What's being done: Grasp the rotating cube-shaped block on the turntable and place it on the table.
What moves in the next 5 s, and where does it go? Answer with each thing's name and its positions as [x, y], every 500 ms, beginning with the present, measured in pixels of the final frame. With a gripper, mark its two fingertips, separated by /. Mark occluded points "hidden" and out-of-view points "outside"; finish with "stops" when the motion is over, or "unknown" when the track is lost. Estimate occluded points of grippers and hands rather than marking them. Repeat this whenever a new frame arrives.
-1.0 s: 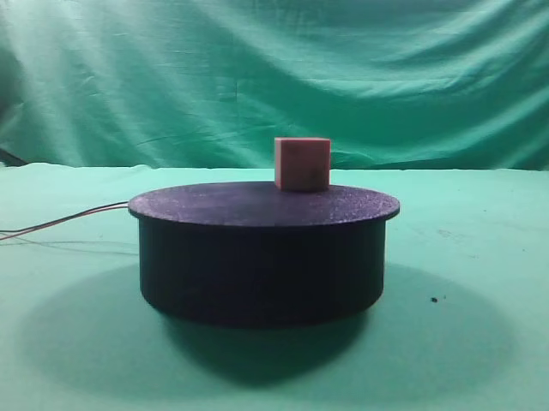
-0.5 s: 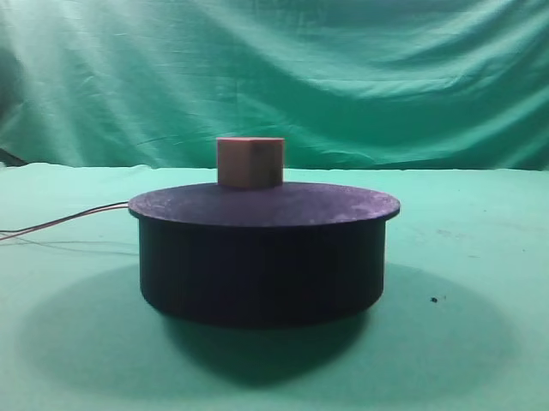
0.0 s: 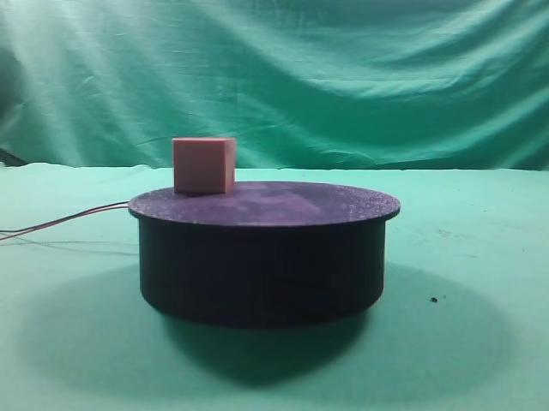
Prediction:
pink cube block: [204, 165] [178, 170] [189, 176] [243, 178] [306, 179] [362, 192] [413, 215] [464, 238] [486, 247] stops
black robot gripper: outside outside outside outside [305, 23]/[431, 80] [333, 63]/[451, 107] [380, 130]/[484, 153] [428, 197]/[517, 198] outside outside outside

